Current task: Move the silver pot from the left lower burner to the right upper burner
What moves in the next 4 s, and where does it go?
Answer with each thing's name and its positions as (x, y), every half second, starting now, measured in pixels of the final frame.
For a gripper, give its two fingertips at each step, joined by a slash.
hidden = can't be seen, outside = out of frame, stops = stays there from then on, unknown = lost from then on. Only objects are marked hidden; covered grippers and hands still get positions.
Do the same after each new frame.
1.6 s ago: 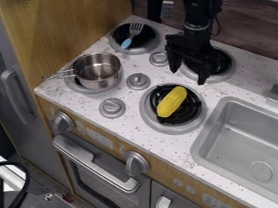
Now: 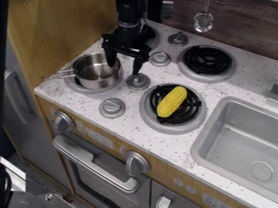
silver pot: (96, 71) (96, 71) (104, 72) (129, 70) (179, 63) (199, 62) (205, 61) (207, 61) (208, 61)
black robot gripper: (111, 66)/(135, 74) (113, 73)/(133, 80) (121, 81)/(132, 87) (146, 81)/(151, 85) (193, 76)/(199, 79) (213, 76)/(218, 80) (218, 76)/(225, 81) (217, 73)/(228, 82) (215, 71)/(230, 83)

